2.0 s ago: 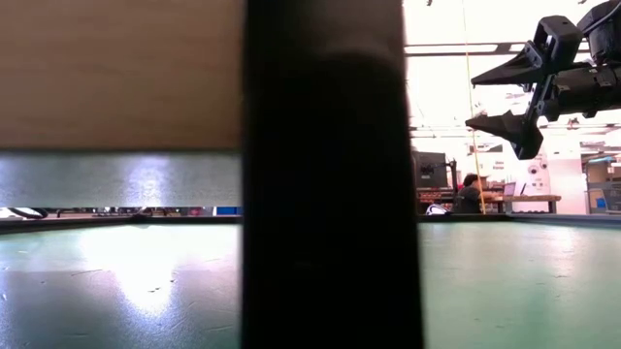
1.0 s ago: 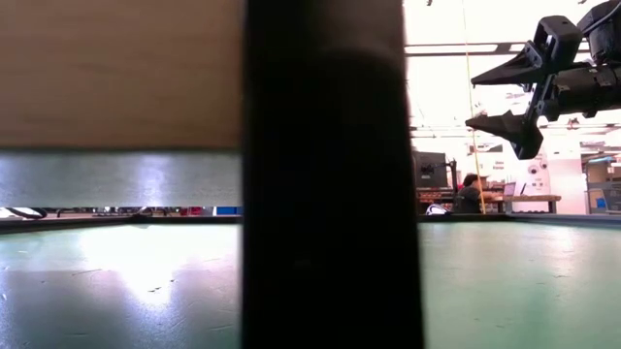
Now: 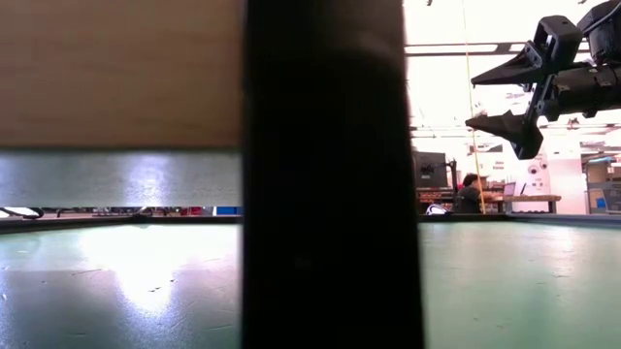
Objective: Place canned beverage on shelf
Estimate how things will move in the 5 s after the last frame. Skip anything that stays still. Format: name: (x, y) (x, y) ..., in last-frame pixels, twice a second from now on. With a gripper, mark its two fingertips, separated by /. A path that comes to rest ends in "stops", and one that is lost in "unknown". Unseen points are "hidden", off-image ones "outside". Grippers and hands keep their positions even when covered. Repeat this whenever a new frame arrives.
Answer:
robot's left gripper: (268, 152)/(325, 143) (270, 174)/(324, 166) (277, 172)/(317, 166) (256, 152)/(296, 145) (195, 97)/(241, 84) (55, 44)/(114, 16) outside outside outside outside outside

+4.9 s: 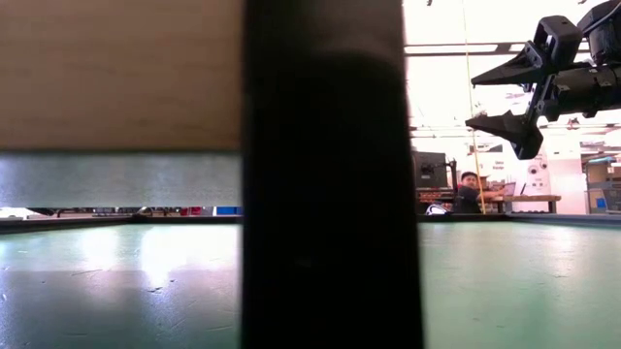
robot's left gripper: outside outside (205, 37)/outside (266, 99)/(314, 83) (278, 135)/(316, 124) (274, 149)/(315, 143) (268, 160)/(310, 156) (273, 160)/(301, 157) (256, 124)/(284, 116) (141, 90)/(169, 80) (20, 51)/(44, 32)

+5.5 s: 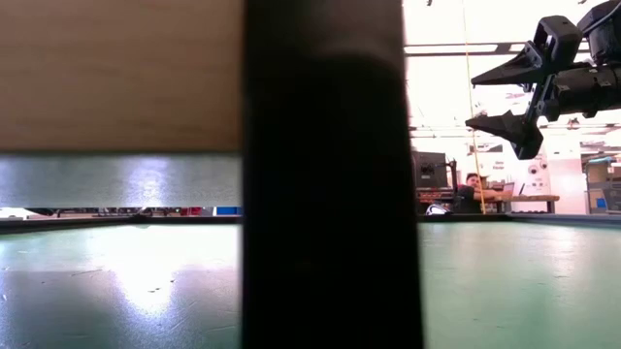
robot's left gripper: outside outside outside outside outside outside outside (79, 77)/(108, 43) (243, 98)/(278, 74) (294, 111)/(329, 88) (341, 96)/(365, 64)

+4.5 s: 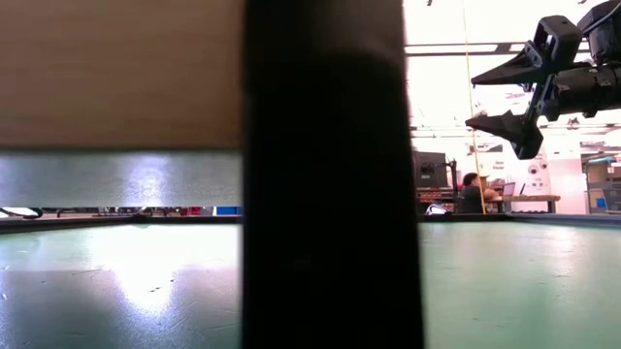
robot's left gripper: (294, 111)/(329, 88) (341, 96)/(365, 64) (362, 101)/(382, 79) (365, 134)/(387, 120) (364, 141)/(381, 129) (326, 136)/(344, 125) (305, 131)/(311, 123) (311, 117)/(302, 109) (366, 93)/(341, 85) (380, 84)/(338, 88) (371, 90)/(326, 93)

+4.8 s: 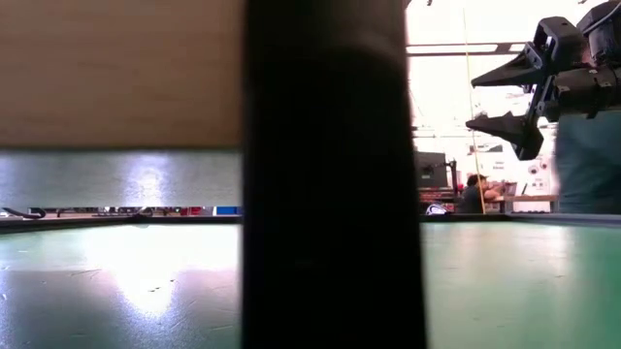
robot's left gripper: (371, 89)/(325, 94) (372, 103)/(328, 103) (352, 118)/(302, 120) (353, 117)/(304, 122) (354, 117)/(305, 122) (361, 115)/(298, 121) (367, 63)/(312, 59) (345, 93)/(367, 69) (315, 99)/(367, 75) (294, 100)/(354, 88) (298, 126)/(361, 119)

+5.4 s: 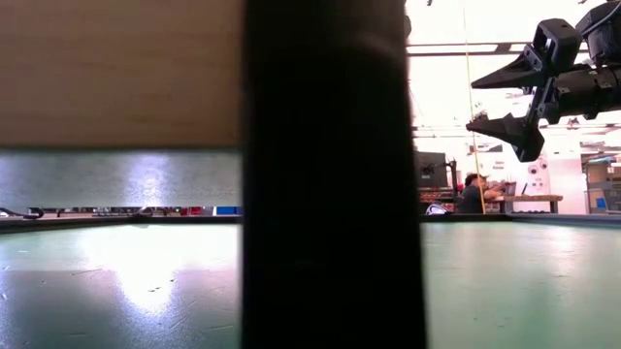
robot's left gripper: (302, 130)/(354, 126) (286, 123)/(329, 121) (275, 77)/(320, 70) (207, 64)/(255, 62) (157, 5)/outside outside outside outside outside outside outside

